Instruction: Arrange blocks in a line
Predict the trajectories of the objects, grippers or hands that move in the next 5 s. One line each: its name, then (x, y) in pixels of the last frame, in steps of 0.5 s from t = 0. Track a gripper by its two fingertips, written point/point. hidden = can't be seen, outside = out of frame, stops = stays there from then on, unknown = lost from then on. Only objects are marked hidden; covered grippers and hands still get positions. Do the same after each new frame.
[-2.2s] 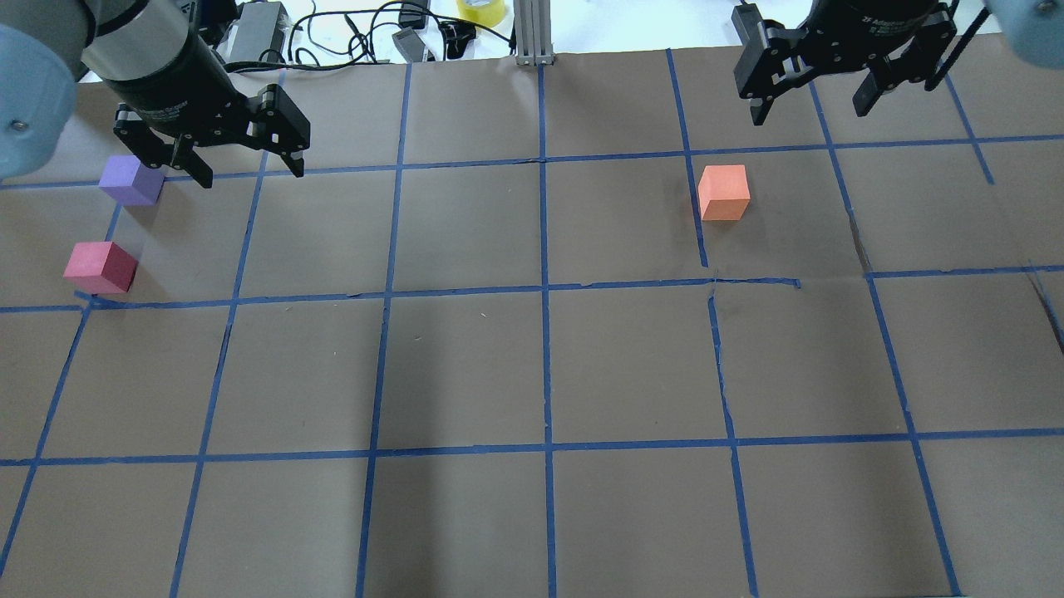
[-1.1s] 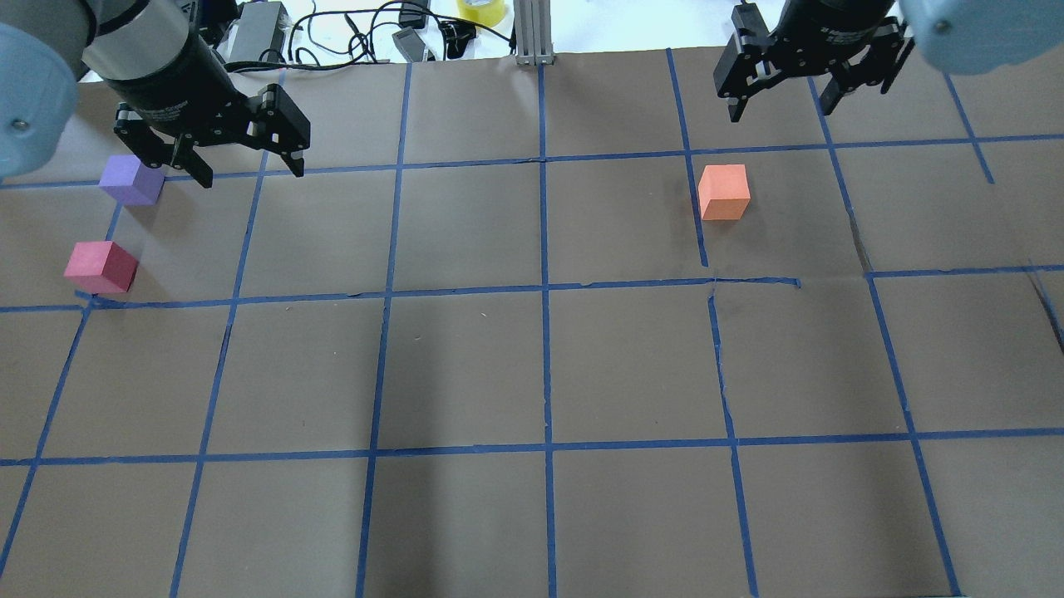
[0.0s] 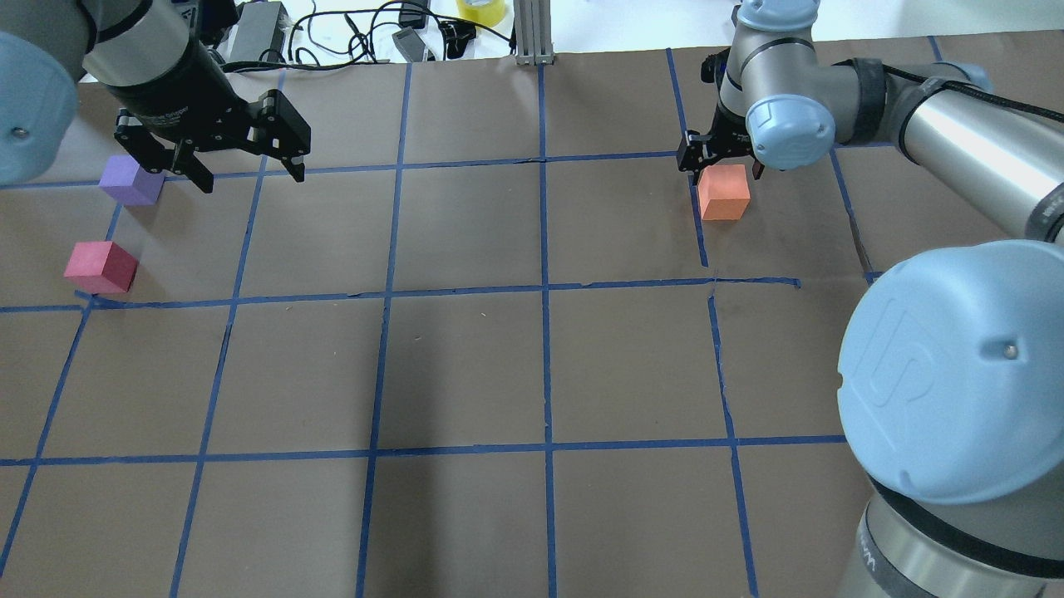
orange block: (723, 193) (723, 190) (687, 182) (588, 178) (529, 220) (532, 226) (531, 229) (529, 231) (526, 233) stops
robot's right gripper: (699, 193)/(755, 188) (709, 194)/(745, 191) (681, 166)/(715, 167) (558, 176)/(594, 178) (514, 220)/(548, 219) (518, 227)/(551, 224) (517, 230)/(550, 227) (515, 233)/(548, 230) (510, 237)/(543, 234) (503, 235)/(555, 229) (548, 172)/(610, 169)

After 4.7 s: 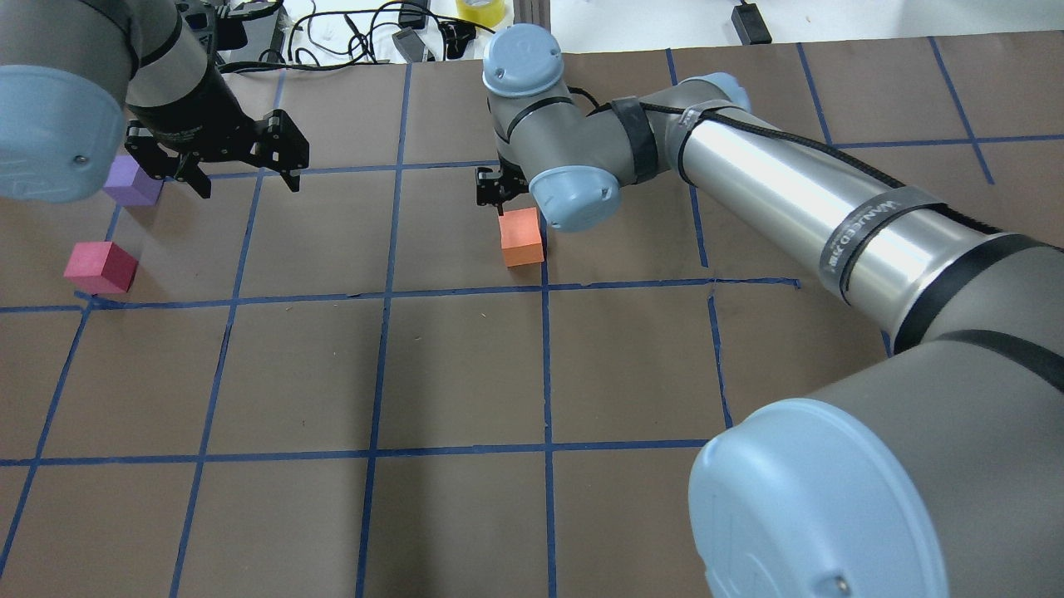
orange block: (520, 236) (520, 236) (520, 236) (520, 236) (520, 236) (520, 236) (499, 233) (376, 202) (253, 172) (137, 168) (93, 189)
robot's left gripper: (214, 191)/(295, 184) (256, 141)/(329, 134) (355, 121)/(420, 118) (443, 163)/(502, 160) (484, 201)/(540, 197) (493, 236)/(546, 233) (498, 235)/(532, 233) (414, 200)/(444, 198) (249, 172)/(280, 173) (134, 166)/(167, 169) (83, 189)/(116, 194)
robot's right gripper: (511, 207)/(569, 201) (604, 152)/(670, 148) (737, 111)/(824, 108) (735, 135)/(832, 134) (741, 142)/(839, 138) (756, 150)/(854, 141) stops

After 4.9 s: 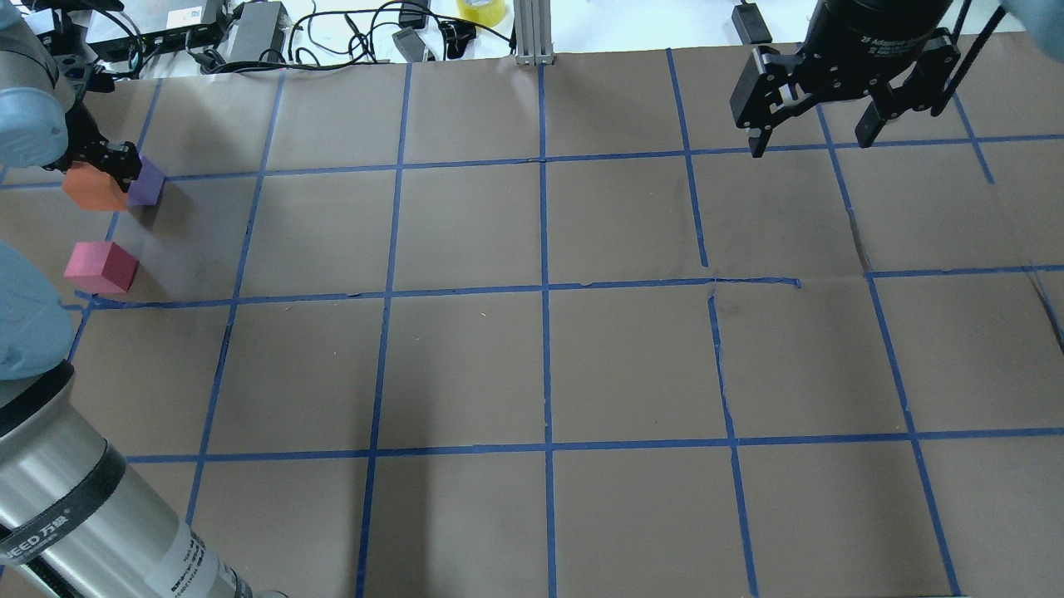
orange block: (95, 184) (87, 202) (100, 215) (111, 224) (120, 226) (124, 227) (121, 227) stops
robot's left gripper: (91, 183)/(125, 186) (82, 203)/(116, 208) (97, 215)/(129, 221) (108, 223)/(139, 228) (112, 218)/(152, 224) (98, 210)/(155, 218) (74, 213)/(132, 220) (90, 187)/(147, 192) (107, 131)/(171, 142) (147, 132)/(228, 133) (231, 181)/(314, 163)

